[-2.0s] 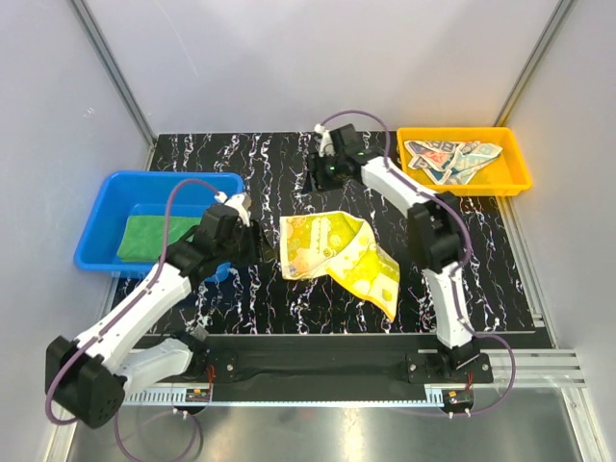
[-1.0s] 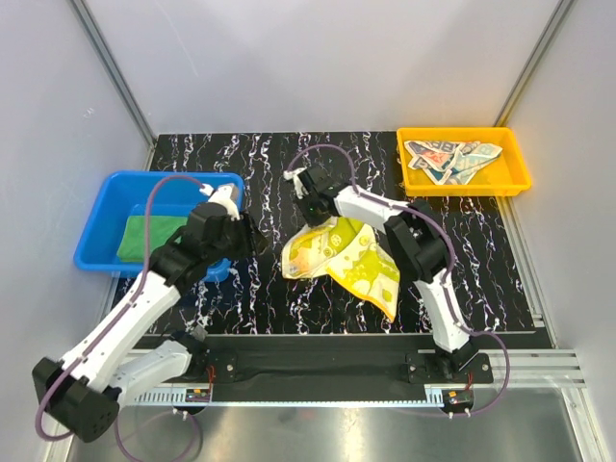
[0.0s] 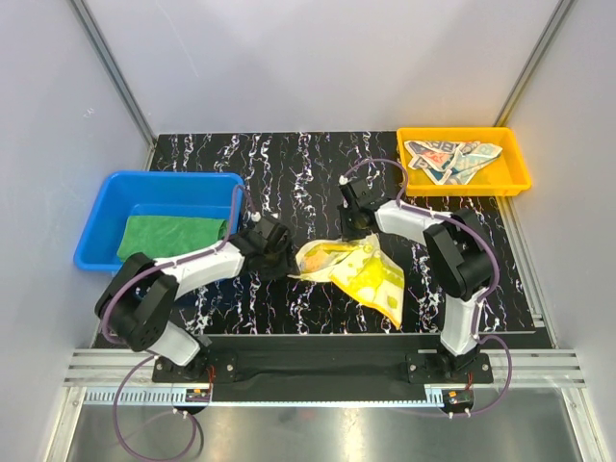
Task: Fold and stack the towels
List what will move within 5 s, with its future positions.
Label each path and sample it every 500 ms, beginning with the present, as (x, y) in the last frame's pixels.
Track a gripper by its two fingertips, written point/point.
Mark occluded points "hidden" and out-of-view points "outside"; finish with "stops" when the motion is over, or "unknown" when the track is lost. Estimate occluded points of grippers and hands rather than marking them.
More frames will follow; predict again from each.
yellow crocodile towel: (358, 271) (360, 264) (352, 209) (352, 255) (374, 264) (365, 244) (356, 228) (358, 234) (361, 247) (365, 260) (366, 264)
robot's left gripper: (282, 276)/(298, 272) (303, 254)/(303, 254) (313, 162)/(313, 162) (320, 215)/(320, 215) (340, 209)/(340, 209) (311, 168)/(311, 168) (307, 153)/(307, 153) (322, 183)/(322, 183) (329, 218)/(329, 218) (335, 245)/(335, 245) (331, 272)/(335, 275)
robot's right gripper: (345, 239)/(345, 239) (357, 234)/(357, 234) (406, 120)/(406, 120) (421, 209)/(421, 209) (454, 194)/(454, 194) (387, 155)/(387, 155) (380, 140)/(380, 140) (391, 160)/(391, 160) (405, 206)/(405, 206) (411, 221)/(411, 221) (416, 254)/(418, 255)

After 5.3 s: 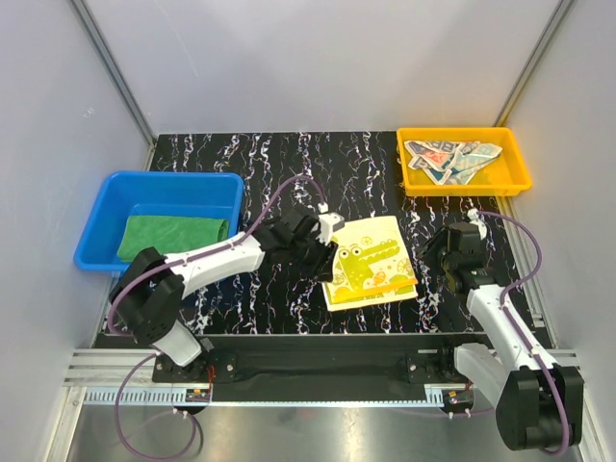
yellow crocodile towel: (367, 264) (366, 263) (365, 263) (362, 260) (356, 253) (350, 247) stops
robot's left gripper: (323, 272)/(332, 278) (311, 239)/(320, 242) (312, 207)/(316, 207) (306, 226)/(318, 227) (319, 232)/(319, 232) (292, 216)/(304, 217) (304, 255)/(313, 256) (303, 263)/(310, 263) (307, 266)/(312, 266) stops
robot's right gripper: (417, 250)/(425, 256) (403, 259)/(410, 264) (388, 254)/(396, 260) (389, 248)/(399, 254) (391, 243)/(401, 248) (389, 255)/(399, 260) (387, 261)/(394, 265) (388, 261)/(393, 264) (388, 261)/(393, 264) (389, 262)/(392, 264) (392, 266)/(392, 266)

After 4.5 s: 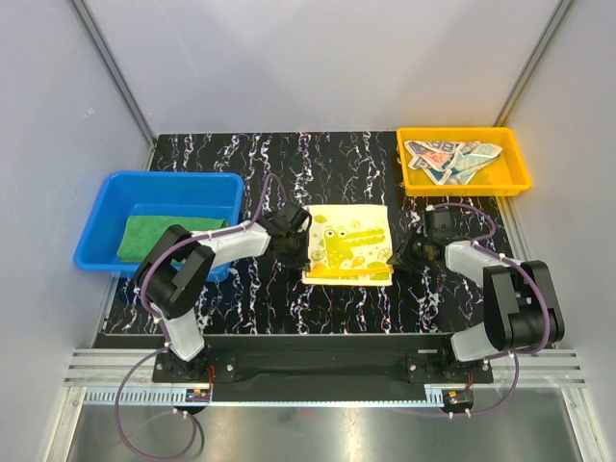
yellow crocodile towel: (347, 244) (349, 244) (349, 245) (350, 245) (350, 245) (348, 247) (346, 250) (343, 257) (342, 259) stops
robot's left gripper: (309, 269)/(309, 269) (310, 266)/(310, 266) (312, 265)/(312, 265) (314, 267)/(314, 267) (313, 267)/(313, 267) (310, 259)/(310, 259) (303, 272)/(303, 272) (301, 274)/(301, 274) (298, 278)/(298, 278) (296, 284)/(299, 284) (296, 288)/(301, 288)
robot's right gripper: (389, 262)/(392, 264) (392, 266)/(392, 266) (392, 264)/(392, 264) (391, 262)/(391, 262) (389, 259)/(389, 259) (387, 256)/(387, 256) (384, 268)/(384, 268) (384, 272)/(384, 272) (383, 278)/(383, 278) (383, 290)/(383, 290) (382, 287)/(382, 287)

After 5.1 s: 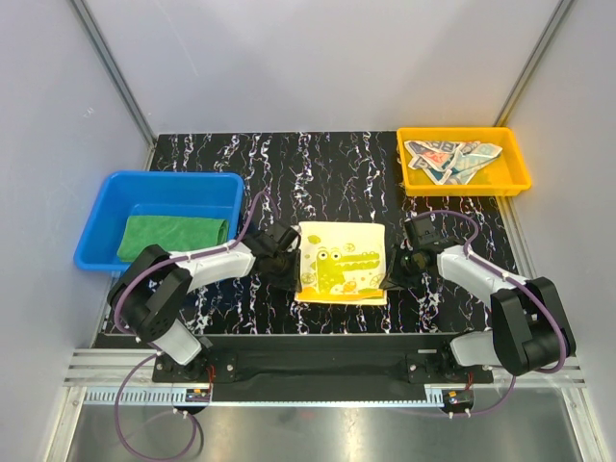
robot's left gripper: (296, 289)/(301, 289) (297, 289)/(301, 289) (300, 289)/(300, 289) (299, 289)/(299, 289) (298, 294)/(298, 294) (299, 295)/(299, 295) (299, 295)/(299, 295) (297, 295)/(301, 295) (310, 264)/(319, 265) (300, 262)/(309, 261) (308, 221)/(318, 221)
robot's right gripper: (381, 287)/(381, 287) (381, 287)/(381, 287) (381, 287)/(381, 287) (383, 292)/(383, 292) (380, 295)/(385, 296) (378, 288)/(383, 290) (383, 282)/(384, 283) (379, 298)/(379, 299) (377, 297)/(377, 297) (377, 303)/(381, 305) (366, 243)/(370, 243)

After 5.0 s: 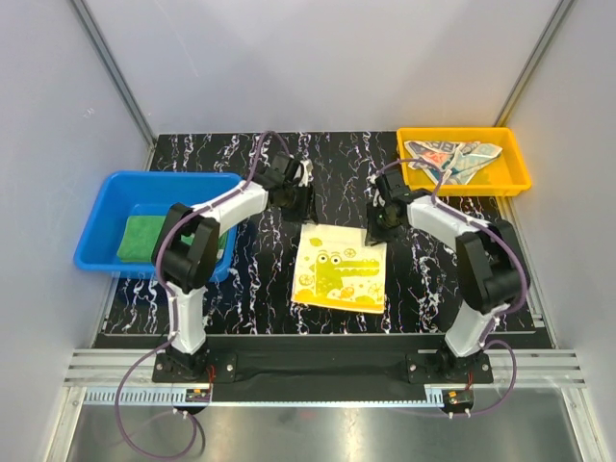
yellow crocodile towel: (340, 269) (344, 261) (344, 261) (344, 261) (344, 260) (345, 243) (343, 243) (342, 252) (342, 256) stops
robot's left gripper: (308, 222)/(318, 222) (299, 224)/(310, 224) (300, 210)/(310, 212) (301, 219)/(308, 221) (304, 219)/(304, 219) (300, 207)/(300, 207) (301, 207)/(301, 207) (299, 236)/(299, 236) (302, 264)/(302, 264) (297, 272)/(300, 274) (306, 272)/(310, 274)
robot's right gripper: (367, 243)/(370, 244) (369, 231)/(376, 231) (377, 222)/(385, 219) (378, 226)/(384, 224) (382, 224)/(382, 224) (381, 204)/(381, 204) (387, 207)/(387, 207) (385, 233)/(385, 233) (383, 243)/(383, 243) (383, 249)/(386, 246) (378, 242)/(379, 241)

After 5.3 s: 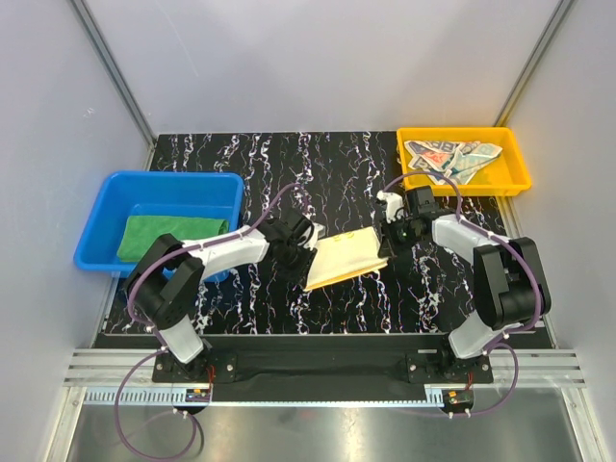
yellow crocodile towel: (343, 258) (343, 258) (343, 258) (342, 258) (340, 260) (340, 259) (340, 259) (323, 255) (263, 233) (232, 236) (205, 240)
robot's left gripper: (300, 283)/(305, 285) (298, 270)/(308, 274) (306, 283)/(315, 284) (301, 270)/(314, 270) (288, 273)/(302, 269) (292, 271)/(305, 267) (302, 270)/(305, 269) (293, 253)/(293, 253) (235, 218)/(235, 218) (174, 221)/(174, 221) (156, 227)/(156, 227)
robot's right gripper: (379, 255)/(379, 255) (380, 240)/(380, 240) (358, 261)/(358, 261) (358, 259)/(358, 259) (368, 262)/(368, 262) (370, 263)/(370, 263) (371, 248)/(371, 248) (372, 243)/(372, 243) (370, 239)/(370, 239) (367, 237)/(367, 237) (368, 248)/(368, 248)

